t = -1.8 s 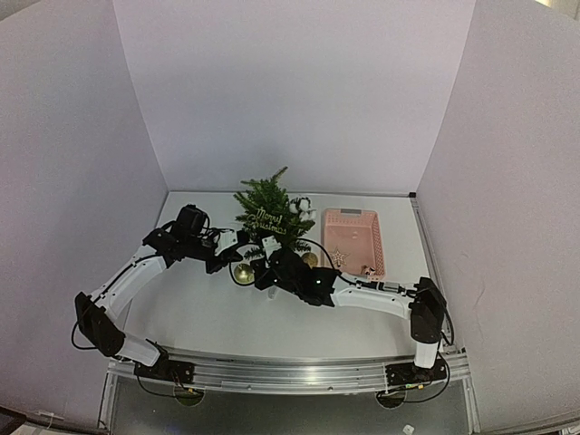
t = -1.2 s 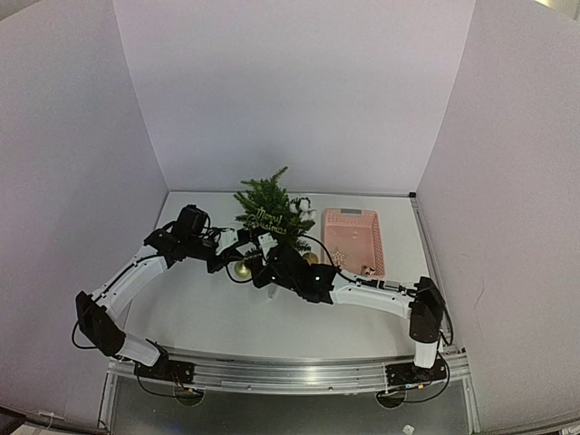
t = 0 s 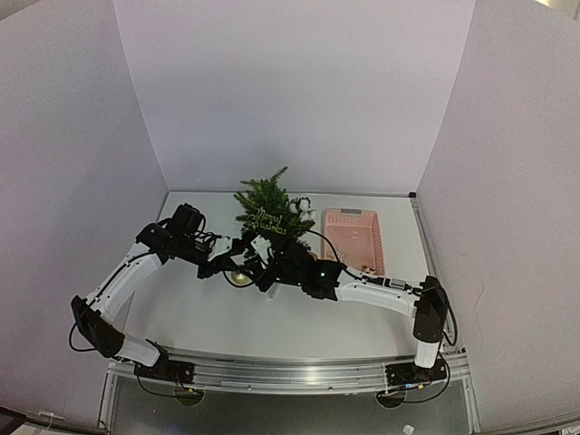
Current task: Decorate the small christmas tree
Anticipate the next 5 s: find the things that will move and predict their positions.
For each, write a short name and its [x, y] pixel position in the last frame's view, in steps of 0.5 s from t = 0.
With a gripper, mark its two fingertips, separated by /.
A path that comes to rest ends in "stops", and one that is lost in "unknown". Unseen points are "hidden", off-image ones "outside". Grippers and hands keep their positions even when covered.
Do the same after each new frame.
left gripper: [240, 267]/[240, 269] [240, 266]/[240, 268] [240, 268]/[240, 270] [241, 266]/[241, 268] [241, 265]/[241, 266] [242, 263]/[242, 264] [245, 260]/[245, 262] [247, 257]/[247, 259] stops
right gripper: [238, 266]/[238, 269] [240, 273]/[240, 275] [237, 274]/[237, 276] [238, 272]/[238, 275] [239, 270]/[239, 273] [240, 268]/[240, 271] [244, 265]/[244, 268] [246, 261]/[246, 263] [247, 257]/[247, 260] stops

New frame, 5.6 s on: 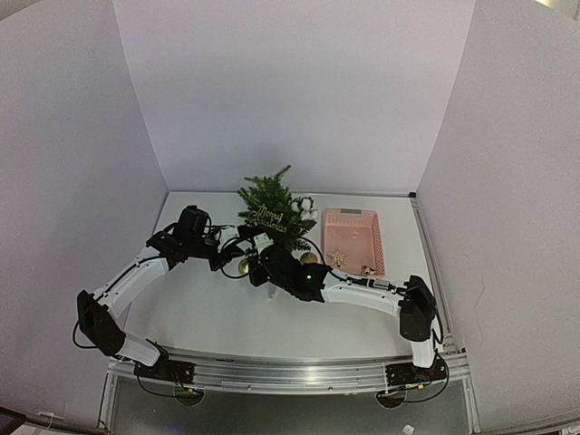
left gripper: [247, 252]/[247, 254] [248, 252]/[248, 254] [248, 252]/[248, 254] [244, 250]/[245, 254] [237, 246]/[240, 255] [236, 245]/[239, 255] [236, 245]/[239, 255] [236, 247]/[240, 258] [235, 246]/[241, 260] [234, 243]/[241, 261] [233, 241]/[242, 262]
right gripper: [247, 256]/[247, 258] [248, 256]/[248, 258] [248, 254]/[248, 257] [248, 253]/[248, 256] [249, 254]/[249, 256] [248, 254]/[248, 256] [246, 254]/[247, 256] [246, 254]/[248, 256] [243, 259]/[250, 257] [238, 267]/[252, 259] [233, 276]/[254, 261]

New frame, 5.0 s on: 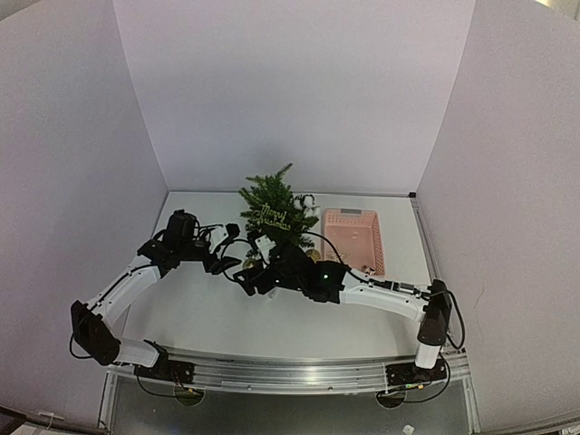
shiny faceted ball ornament: [369, 272] hidden [369, 272] [369, 272] [369, 272] [369, 272] [369, 271] [369, 269] [364, 241] [352, 235] [323, 246]
left gripper: [233, 241]/[242, 262] [226, 236]/[238, 258] [216, 237]/[232, 255] [212, 241]/[230, 254] [209, 239]/[228, 252] [209, 238]/[229, 250] [210, 235]/[230, 248] [210, 234]/[230, 247] [211, 230]/[229, 244] [216, 222]/[231, 241] [225, 212]/[233, 236]
right gripper: [233, 275]/[254, 261] [274, 254]/[293, 242] [344, 234]/[361, 233] [359, 257]/[378, 258] [361, 268]/[381, 268] [358, 272]/[379, 271] [359, 272]/[378, 271] [360, 271]/[377, 270] [357, 240]/[371, 240] [344, 234]/[356, 232] [315, 245]/[326, 241]

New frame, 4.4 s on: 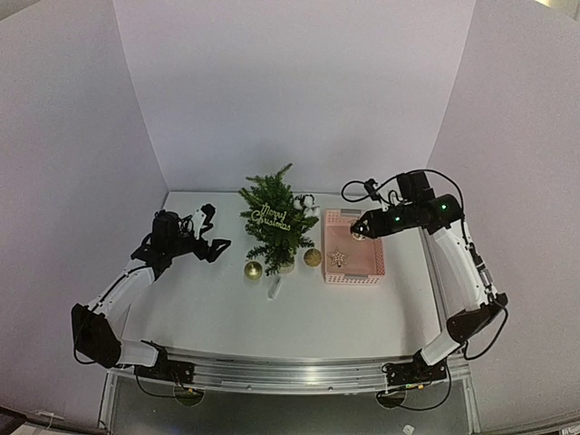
shiny faceted ball ornament: [359, 231] [333, 247] [293, 246] [284, 241] [275, 237] [271, 236] [267, 240] [259, 248] [266, 268] [257, 265] [265, 263]
left gripper: [214, 225]/[231, 242] [220, 213]/[231, 237] [238, 208]/[240, 234] [246, 213]/[247, 234] [254, 218]/[254, 235] [259, 221]/[259, 227] [262, 227]/[262, 228] [266, 236]/[266, 238] [271, 243]/[271, 245] [268, 238]/[268, 240] [268, 238]/[268, 240]
right gripper: [351, 230]/[363, 228] [325, 244]/[337, 241] [287, 249]/[295, 241] [279, 245]/[286, 237] [270, 240]/[277, 233] [266, 238]/[274, 231] [269, 245]/[277, 235] [274, 256]/[283, 242] [277, 262]/[287, 247] [275, 254]/[284, 238] [268, 251]/[277, 236]

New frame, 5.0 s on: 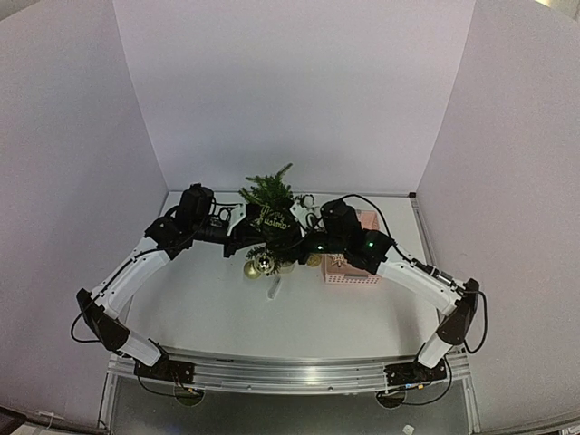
shiny faceted ball ornament: [265, 263] [273, 259] [271, 261] [274, 262] [278, 263] [290, 273] [295, 269] [298, 267] stops
left gripper: [268, 238]/[268, 240] [268, 238]/[268, 240] [268, 238]/[268, 240] [271, 240]/[271, 242] [275, 243]/[275, 244] [289, 252]/[289, 254] [294, 249]/[294, 250] [295, 247]/[295, 250] [292, 247]/[291, 253] [287, 245]/[286, 260] [288, 249]/[289, 263]
right gripper: [268, 251]/[277, 236] [264, 247]/[270, 238] [266, 243]/[268, 241] [272, 245]/[273, 244] [279, 249]/[280, 247] [291, 259]/[292, 257] [298, 253]/[299, 251] [298, 250]/[298, 249] stops

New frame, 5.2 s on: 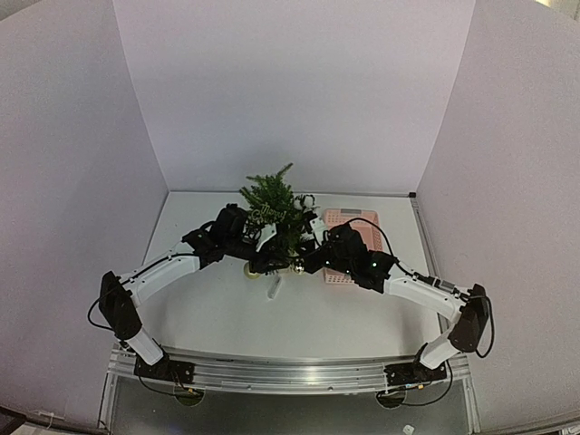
left gripper: [288, 250]/[290, 265] [291, 247]/[295, 263] [292, 250]/[293, 258] [289, 250]/[289, 253] [287, 250]/[287, 253] [286, 252]/[286, 254] [287, 253]/[287, 257] [287, 251]/[289, 260] [283, 250]/[286, 262] [277, 248]/[281, 263] [271, 246]/[276, 265]
right gripper: [295, 247]/[295, 246] [295, 247]/[295, 246] [295, 247]/[295, 245] [295, 247]/[295, 245] [293, 250]/[296, 245] [291, 255]/[297, 245] [290, 257]/[299, 246] [291, 257]/[301, 246] [310, 248]/[320, 238] [336, 237]/[345, 228] [361, 226]/[370, 217]

